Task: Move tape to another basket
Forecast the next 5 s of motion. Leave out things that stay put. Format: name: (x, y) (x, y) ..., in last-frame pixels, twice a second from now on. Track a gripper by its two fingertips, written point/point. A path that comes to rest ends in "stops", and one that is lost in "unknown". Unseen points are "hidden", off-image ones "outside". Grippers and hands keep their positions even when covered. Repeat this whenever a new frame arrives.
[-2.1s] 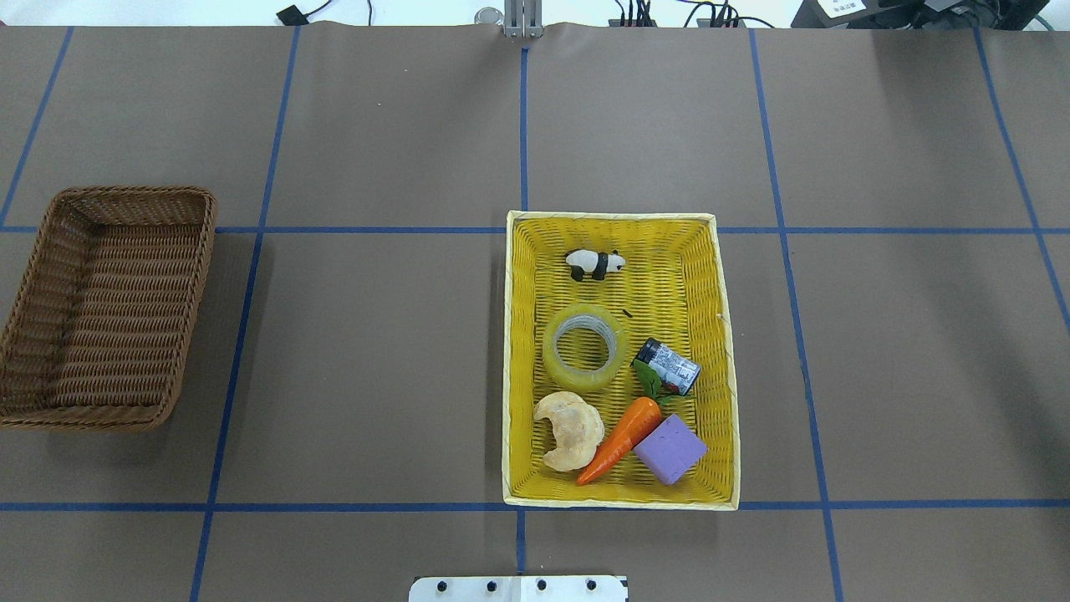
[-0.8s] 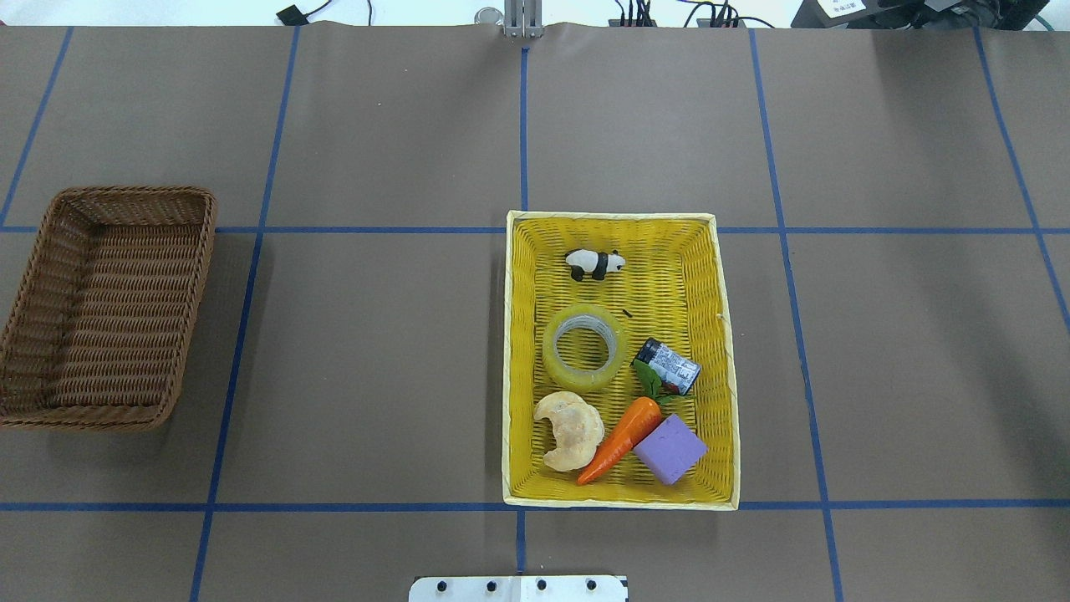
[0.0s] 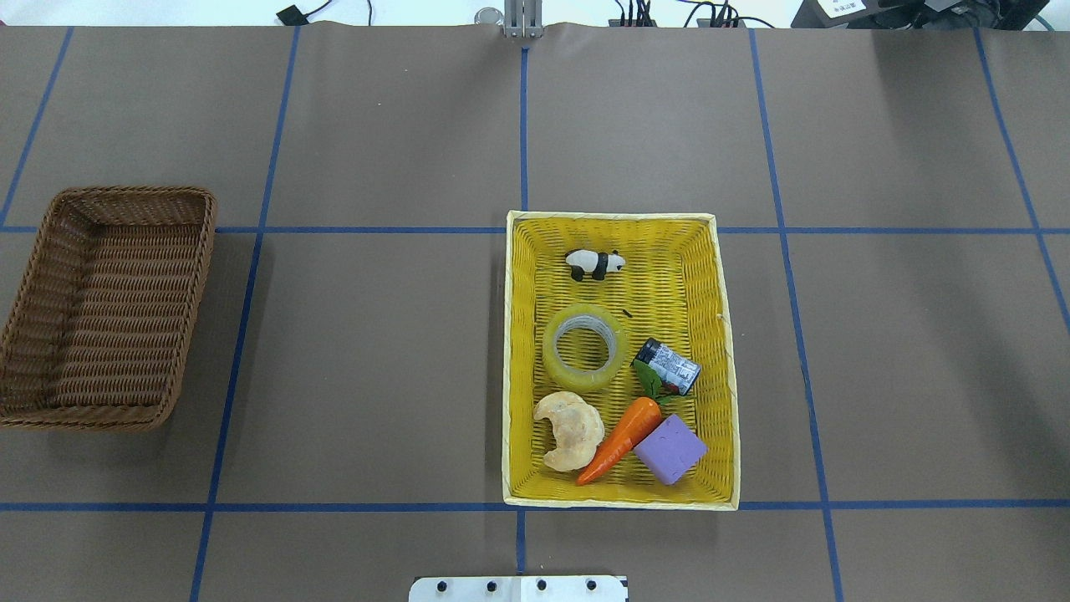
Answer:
yellow tape roll: (583, 348) (583, 348) (583, 348) (583, 348) (583, 348) (583, 348) (583, 348) (583, 348) (575, 337) (563, 323) (539, 285)
robot's right gripper: outside (1016, 222)/(1061, 197) (873, 218)/(920, 199) (717, 248)/(765, 221) (620, 319)/(669, 287) (602, 336)/(652, 304) (586, 346)/(637, 316) (581, 346)/(625, 320) (588, 340)/(605, 332) (582, 327)/(595, 324) (562, 294)/(577, 296)

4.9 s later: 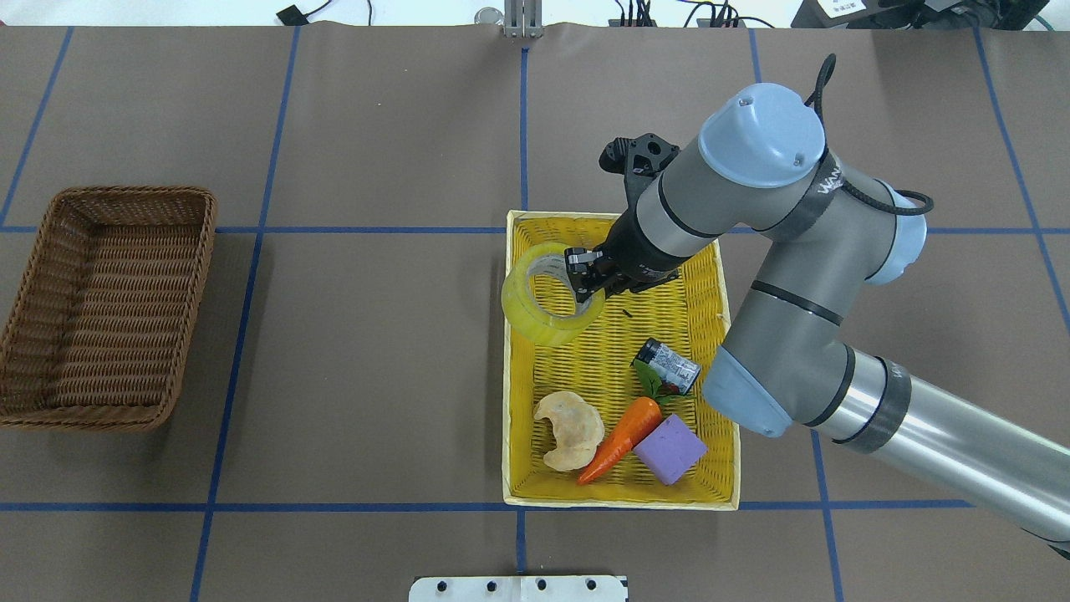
yellow tape roll: (550, 294) (515, 266) (498, 251) (489, 253) (480, 255) (466, 263) (447, 269) (437, 275) (427, 285) (412, 298) (407, 313)
robot's left gripper: outside outside (27, 191)/(69, 189) (120, 190)/(161, 189) (193, 207)/(232, 203) (259, 231)/(285, 191) (298, 239)/(303, 176) (336, 257)/(328, 189) (352, 261)/(345, 191) (363, 269)/(356, 199) (381, 302)/(374, 229)
robot's right gripper: (573, 302)/(588, 302) (537, 280)/(551, 285) (520, 269)/(533, 277) (507, 276)/(520, 283) (499, 275)/(510, 283) (486, 281)/(496, 290) (462, 293)/(472, 303) (451, 293)/(457, 306) (430, 313)/(434, 327) (418, 324)/(422, 338) (413, 342)/(417, 355)

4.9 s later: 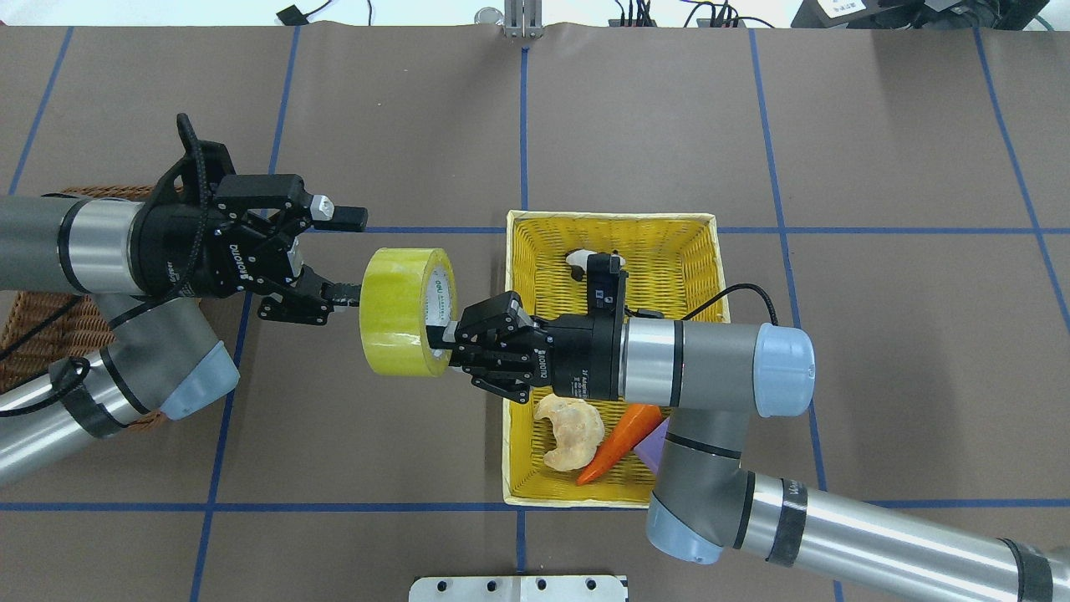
yellow tape roll: (408, 311) (405, 319) (403, 321) (394, 329) (356, 292) (307, 230) (256, 200) (203, 187) (149, 207) (94, 227) (53, 253)
robot's left gripper: (377, 292)/(370, 219) (387, 312)/(380, 244) (400, 320)/(395, 270) (400, 308)/(399, 289) (390, 303)/(388, 285) (305, 204)/(300, 186) (242, 158)/(241, 143) (203, 165)/(208, 154) (143, 178)/(151, 170) (65, 195)/(78, 190) (60, 249)/(77, 245)
robot's right gripper: (415, 338)/(419, 352) (411, 347)/(416, 360) (411, 348)/(416, 362) (411, 337)/(422, 371) (461, 302)/(473, 361) (567, 199)/(578, 254) (695, 128)/(716, 168) (815, 123)/(845, 152) (905, 133)/(940, 154) (976, 147)/(1021, 149) (1013, 182)/(1063, 175)

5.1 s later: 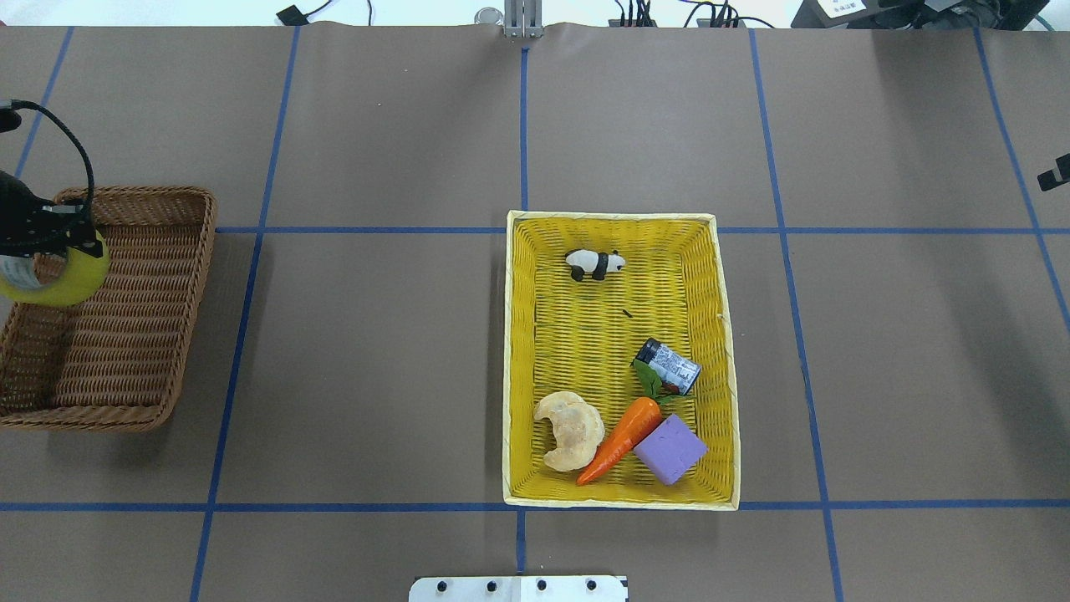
yellow tape roll: (52, 264) (66, 288) (99, 289) (106, 292) (113, 294) (117, 294) stops
robot's left gripper: (59, 258)/(76, 254) (79, 287)/(96, 283) (109, 288)/(126, 284) (113, 296)/(129, 292) (125, 294)/(141, 291) (119, 297)/(147, 292) (117, 281)/(165, 272) (15, 206)/(86, 205) outside outside outside
robot's right gripper: (1015, 191)/(1065, 184) (1023, 191)/outside (1036, 188)/outside (1036, 191)/outside (1036, 190)/outside (1036, 188)/outside (1042, 184)/outside (1068, 171)/outside outside outside outside

